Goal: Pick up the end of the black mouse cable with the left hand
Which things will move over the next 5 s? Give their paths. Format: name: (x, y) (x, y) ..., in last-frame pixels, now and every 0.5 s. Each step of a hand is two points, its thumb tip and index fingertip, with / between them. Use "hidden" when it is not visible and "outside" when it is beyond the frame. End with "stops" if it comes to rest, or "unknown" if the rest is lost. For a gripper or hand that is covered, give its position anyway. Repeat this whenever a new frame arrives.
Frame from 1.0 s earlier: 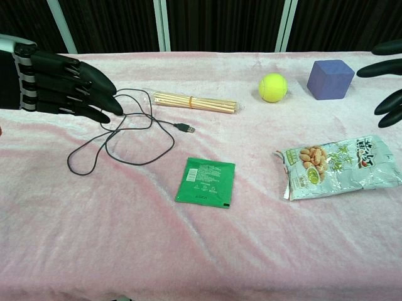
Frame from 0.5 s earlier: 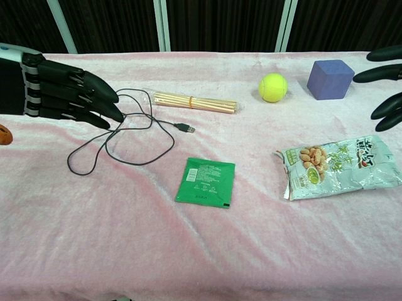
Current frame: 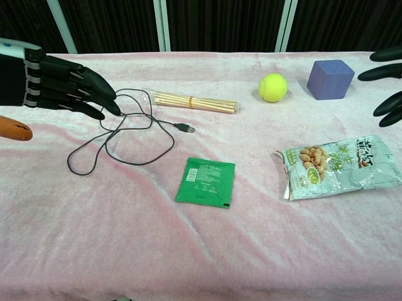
black mouse cable's USB plug: (184, 128) (184, 128) (184, 128) (184, 128) (184, 128) (184, 128) (184, 128) (184, 128) (184, 125) (181, 112) (161, 86)
left robot hand: (31, 135)/(115, 97) (55, 127)/(112, 86) (103, 117)/(140, 80) (156, 119)/(181, 91) (176, 124)/(193, 104) (178, 128)/(190, 113) (180, 132)/(189, 121) (182, 132)/(187, 125) (183, 129)/(187, 124) (180, 116)/(185, 110) (159, 90)/(165, 83)

